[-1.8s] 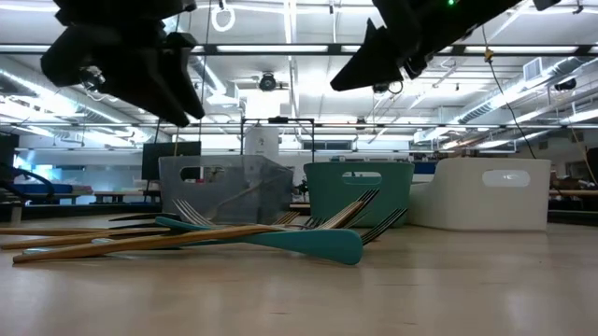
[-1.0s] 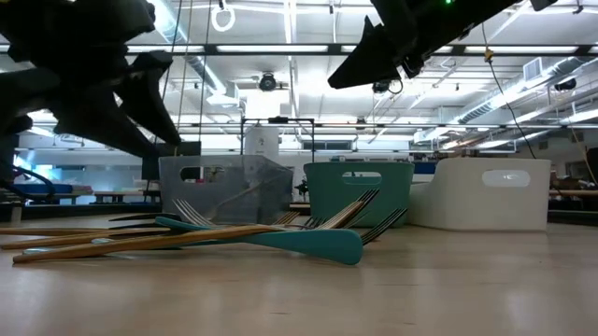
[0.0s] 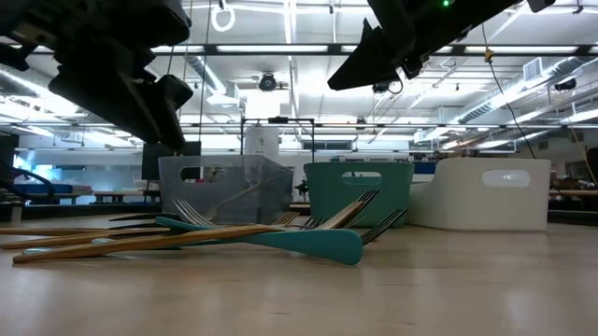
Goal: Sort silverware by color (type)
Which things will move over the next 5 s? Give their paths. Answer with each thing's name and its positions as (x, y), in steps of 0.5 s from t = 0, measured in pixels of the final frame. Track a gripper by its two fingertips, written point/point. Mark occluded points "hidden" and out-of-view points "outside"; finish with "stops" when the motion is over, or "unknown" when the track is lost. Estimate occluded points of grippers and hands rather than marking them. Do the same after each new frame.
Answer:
black fork: (217, 224) (217, 224) (217, 224) (217, 224) (217, 224) (225, 227) (240, 231) (235, 220) (201, 187) (197, 159) (198, 153)
black fork: (276, 231) (276, 231) (276, 231) (276, 231) (276, 231) (276, 233) (278, 236) (279, 238) (280, 239) (288, 243) (288, 243)
pink-handled fork: hidden hidden hidden hidden hidden hidden hidden (292, 226) (299, 213) (302, 197) (310, 198)
gold fork: (194, 236) (194, 236) (194, 236) (194, 236) (194, 236) (182, 239) (162, 244) (149, 246) stops
gold fork: (149, 233) (149, 233) (149, 233) (149, 233) (149, 233) (154, 232) (162, 231) (165, 230) stops
teal-handled fork: (271, 238) (271, 238) (271, 238) (271, 238) (271, 238) (246, 240) (204, 242) (178, 244) (174, 245) (170, 248) (170, 249)
teal-handled fork: (257, 229) (257, 229) (257, 229) (257, 229) (257, 229) (252, 228) (243, 227) (229, 230) (206, 239) (211, 240) (211, 240)
robot's left gripper: (182, 147)/(159, 140) (202, 127)/(192, 108) (233, 131)/(235, 110) (239, 198)/(246, 187) (263, 218)/(276, 212) (256, 248)/(270, 246) (253, 251)/(254, 251) (245, 252)/(246, 252) (209, 193)/(209, 192) (207, 174)/(207, 173) (207, 157)/(208, 156)
robot's right gripper: (330, 86)/(334, 87) (330, 87)/(335, 89) (340, 92)/(346, 94) (337, 91)/(342, 93) (336, 83)/(341, 85) stops

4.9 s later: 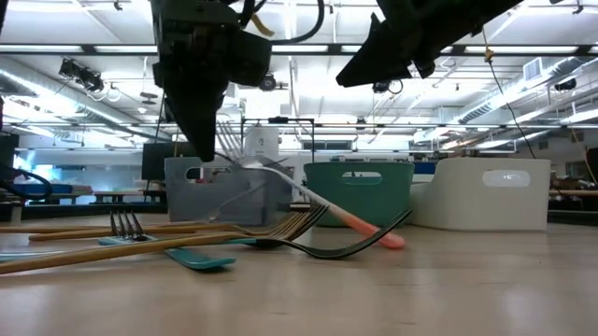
black fork: (198, 153) (198, 152) (209, 146) (250, 130) (300, 117) (322, 115) (331, 121) (333, 139) (334, 159) (335, 176) (337, 179)
pink-handled fork: (308, 192) (315, 223) (320, 241) stops
robot's left gripper: (207, 159)/(207, 157) (203, 159)/(203, 158) (209, 159)/(209, 158) (267, 141)/(268, 139) (324, 112)/(325, 110) (346, 109)/(347, 108) (351, 130)/(353, 129) (352, 150)/(353, 150) (360, 170)/(362, 169) (356, 182)/(358, 181) (355, 184)/(357, 183)
robot's right gripper: (338, 82)/(343, 84) (338, 81)/(343, 83) (338, 82)/(343, 84) (380, 70)/(385, 71) (399, 81)/(404, 82) (413, 95)/(418, 95) (415, 92)/(420, 93) stops

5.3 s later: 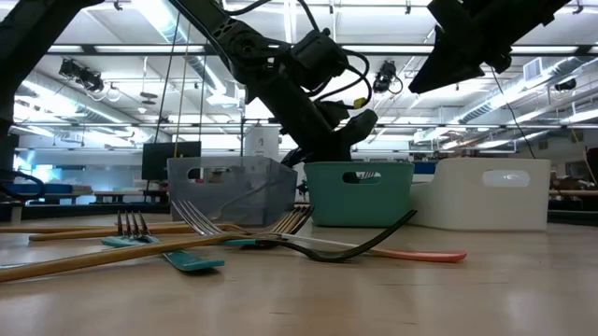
robot's left gripper: (353, 185)/(355, 185) (349, 186)/(360, 182) (352, 169)/(363, 164) (327, 133)/(335, 130) (301, 103)/(306, 99) (239, 107)/(236, 103) (141, 110)/(132, 105) (104, 148)/(92, 148) (84, 183)/(69, 184) (44, 223)/(33, 225) (37, 222)/(33, 214)
robot's right gripper: (411, 89)/(416, 91) (410, 89)/(415, 90) (410, 89)/(415, 90) (412, 82)/(417, 83) (409, 78)/(414, 79) (406, 76)/(412, 77) (405, 74)/(410, 76) (400, 72)/(406, 73) (398, 73)/(403, 74) stops

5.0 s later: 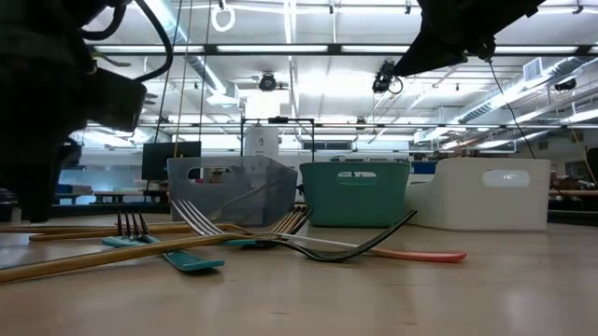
gold fork: (58, 229) (58, 229) (58, 229) (57, 228) (62, 216) (110, 179) (158, 142) (209, 113) (265, 98) (262, 129) (246, 154)
robot's left gripper: (37, 222)/(33, 214) (18, 236)/(14, 232) (5, 249)/(0, 250) (2, 250)/(1, 250) (20, 222)/(19, 222) (58, 185)/(57, 186) (131, 139)/(131, 139) (199, 110)/(200, 110) (250, 113)/(251, 113) (248, 148)/(249, 147) (237, 167)/(239, 167)
robot's right gripper: (395, 72)/(400, 73) (394, 73)/(399, 73) (393, 74)/(399, 75) (393, 74)/(399, 75) (393, 75)/(398, 76) (393, 74)/(398, 75) (393, 74)/(398, 75) (392, 74)/(397, 75) (391, 73)/(396, 74) (390, 74)/(395, 75) (385, 85)/(390, 85)

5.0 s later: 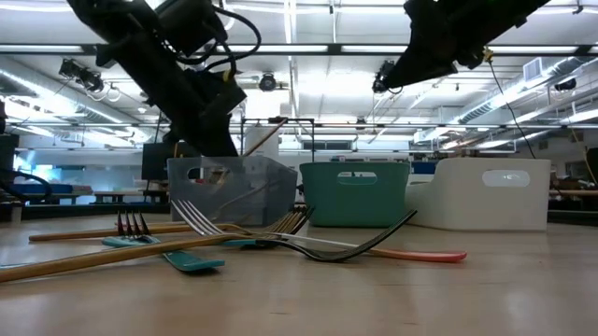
gold fork: (246, 154) (242, 161) (239, 167) (235, 175) (236, 179) (239, 189) (239, 193) stops
translucent gray bin: (232, 190) (230, 190) (227, 190) (222, 190) stops
robot's left gripper: (237, 167)/(239, 167) (231, 174)/(233, 174) (230, 179)/(232, 178) (229, 187)/(230, 187) (228, 187)/(229, 187) (226, 198)/(227, 198) (225, 200)/(227, 199) (222, 194)/(233, 192) (227, 150)/(235, 146) (197, 144)/(200, 150) (187, 153)/(188, 160)
robot's right gripper: (385, 85)/(390, 85) (383, 83)/(388, 84) (382, 82)/(387, 83) (381, 81)/(386, 81) (381, 81)/(386, 81) (381, 80)/(386, 81) (381, 80)/(386, 81) (381, 80)/(386, 81) (381, 73)/(385, 74) (366, 84)/(371, 85) (360, 93)/(365, 94)

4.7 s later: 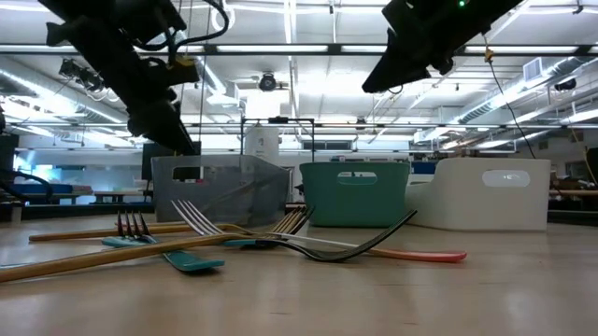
robot's left gripper: (192, 149)/(193, 156) (185, 152)/(185, 159) (176, 150)/(166, 149) (174, 123)/(160, 114) (173, 108)/(155, 93) (179, 145)/(156, 133) (149, 177)/(121, 169) (180, 212)/(168, 208) (195, 217)/(190, 217) (184, 234)/(180, 236) (180, 235)/(178, 237)
robot's right gripper: (364, 89)/(368, 90) (357, 95)/(362, 96) (346, 82)/(350, 84) (348, 75)/(351, 79) (343, 69)/(346, 76) (330, 75)/(333, 82) (314, 109)/(318, 113) (325, 103)/(328, 106) (336, 101)/(339, 104) (340, 100)/(343, 103) (340, 100)/(343, 103)

